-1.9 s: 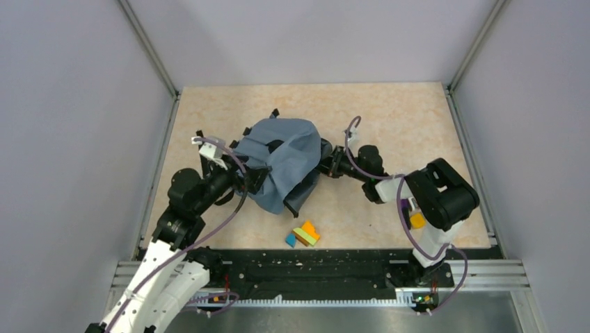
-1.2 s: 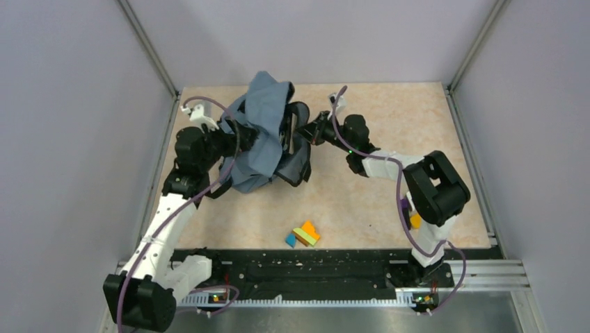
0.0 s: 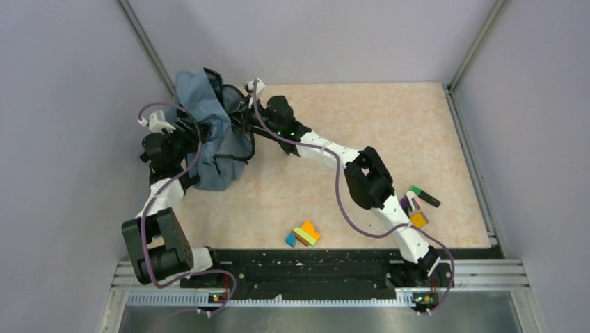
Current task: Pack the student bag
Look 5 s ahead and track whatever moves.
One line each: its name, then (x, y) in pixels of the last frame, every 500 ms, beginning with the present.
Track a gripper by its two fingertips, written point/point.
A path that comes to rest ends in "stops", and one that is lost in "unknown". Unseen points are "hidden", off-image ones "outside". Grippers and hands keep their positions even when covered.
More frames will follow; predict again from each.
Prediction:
blue-grey backpack: (213, 130) (237, 132) (273, 131) (291, 122) (258, 122) (236, 125) (233, 122) stops
robot's left gripper: (205, 131)/(212, 125) (242, 130)/(249, 126) (295, 124)/(301, 122) (311, 115)/(315, 114) (252, 116)/(266, 112) (209, 132)/(235, 126) (219, 173)/(244, 170) (237, 183)/(256, 175) (243, 166)/(248, 163) (243, 164)/(243, 164) (239, 163)/(239, 163)
robot's right gripper: (223, 119)/(223, 119) (243, 123)/(243, 123) (290, 120)/(291, 120) (306, 111)/(307, 111) (259, 118)/(260, 117) (251, 120)/(251, 120) (250, 115)/(250, 115) (250, 115)/(250, 115) (249, 115)/(250, 115) (258, 120)/(261, 118) (288, 122)/(297, 122)

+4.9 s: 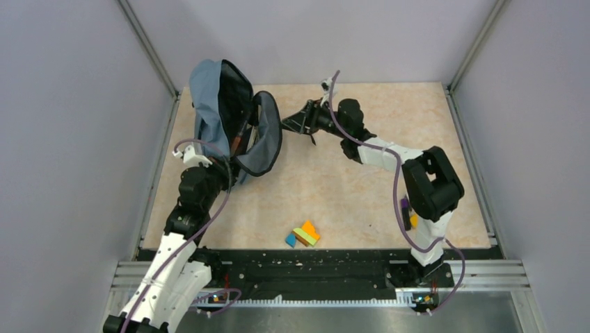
blue-grey backpack: (232, 120) (232, 120) (232, 120) (233, 122) (240, 127) (248, 131) (254, 134) (260, 134) (264, 139) (266, 141) (264, 136)
robot's left gripper: (239, 163)/(239, 163) (237, 163)/(237, 163) (236, 162)/(236, 162) (229, 153)/(229, 153) (237, 144)/(237, 144) (249, 160)/(249, 160) (250, 162)/(250, 162) (245, 159)/(245, 159) (243, 144)/(243, 144) (245, 129)/(245, 129) (245, 116)/(245, 116)
robot's right gripper: (282, 120)/(292, 118) (282, 133)/(287, 136) (265, 141)/(267, 142) (269, 131)/(269, 132) (279, 122)/(280, 122) (291, 133)/(299, 131) (302, 132)/(302, 132) (297, 103)/(298, 103) (289, 94)/(290, 93) (277, 101)/(293, 92) (288, 116)/(303, 88)

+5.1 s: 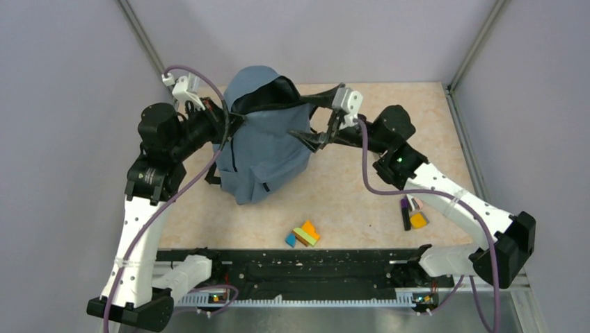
blue-grey backpack: (264, 134) (264, 139) (265, 140) (281, 144) (287, 146) stops
robot's left gripper: (245, 116)/(245, 116) (246, 128)/(246, 128) (198, 137)/(227, 144) (228, 140)/(253, 149) (261, 141)/(282, 151) (276, 149)/(276, 149) (277, 150)/(277, 150) (273, 156)/(273, 156) (272, 155)/(272, 155) (272, 155)/(272, 155) (267, 152)/(267, 152)
robot's right gripper: (286, 129)/(298, 98) (273, 122)/(274, 119) (273, 104)/(274, 104) (275, 89)/(275, 89) (277, 88)/(278, 88) (287, 102)/(300, 92) (318, 150)/(330, 131) (298, 163)/(305, 154) (297, 156)/(302, 150) (297, 151)/(297, 150) (300, 138)/(300, 138)

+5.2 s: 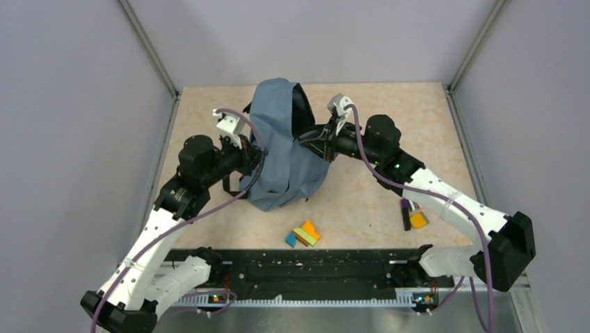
blue-grey backpack: (285, 145) (286, 145) (287, 145) (287, 145) (287, 145) (287, 145) (285, 145) (282, 141) (269, 128) stops
robot's left gripper: (266, 151)/(266, 151) (266, 151)/(266, 151) (266, 151)/(266, 151) (266, 151)/(266, 151) (266, 150)/(266, 150) (265, 150)/(265, 150) (265, 149)/(265, 149) (254, 141)/(260, 144) (221, 108)/(244, 117) (238, 129)/(262, 136) (253, 120)/(253, 120)
robot's right gripper: (300, 141)/(301, 139) (301, 162)/(310, 143) (296, 148)/(306, 129) (292, 145)/(299, 129) (289, 149)/(293, 137) (287, 143)/(289, 137) (289, 135)/(289, 135) (282, 121)/(282, 120) (256, 96)/(256, 96) (248, 95)/(248, 95) (248, 95)/(249, 95)

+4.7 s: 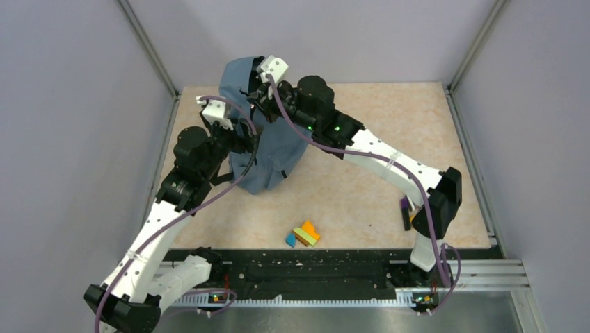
blue-grey backpack: (265, 125) (268, 125) (270, 130) (269, 132) (269, 133) (269, 133) (269, 133) (269, 133) (270, 135) (265, 139) (261, 142)
robot's left gripper: (238, 121)/(262, 126) (254, 121)/(254, 121) (252, 127)/(252, 127) (250, 134)/(250, 134) (253, 136)/(253, 136) (254, 136)/(254, 136) (254, 136)/(254, 136) (253, 136)/(253, 136) (252, 138)/(252, 138) (239, 144)/(239, 144) (235, 148)/(235, 148)
robot's right gripper: (247, 96)/(247, 96) (256, 83)/(257, 83) (327, 36)/(327, 36) (314, 86)/(321, 83) (301, 73)/(307, 68) (287, 81)/(290, 78) (280, 86)/(281, 85) (288, 82)/(288, 82) (302, 81)/(302, 81) (316, 81)/(316, 81) (301, 115)/(310, 101)

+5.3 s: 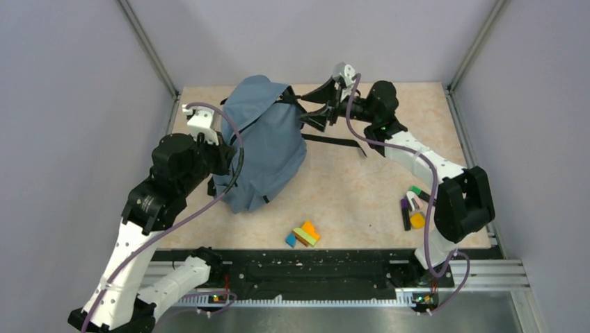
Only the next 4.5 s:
blue-grey backpack: (260, 143) (260, 145) (260, 147) (261, 147) (262, 146) (267, 148) (274, 150) stops
robot's left gripper: (234, 148)/(234, 148) (226, 90)/(253, 101) (262, 101)/(287, 123) (239, 106)/(264, 126) (250, 120)/(251, 120) (272, 117)/(272, 118) (264, 120)/(265, 120) (264, 125)/(264, 125) (265, 125)/(266, 125) (260, 124)/(261, 124)
robot's right gripper: (296, 116)/(301, 99) (283, 116)/(283, 115) (282, 107)/(282, 107) (280, 100)/(281, 99) (286, 98)/(286, 97) (319, 111)/(333, 96) (308, 131)/(317, 115) (282, 121)/(291, 107) (284, 105)/(284, 105) (303, 88)/(303, 88)

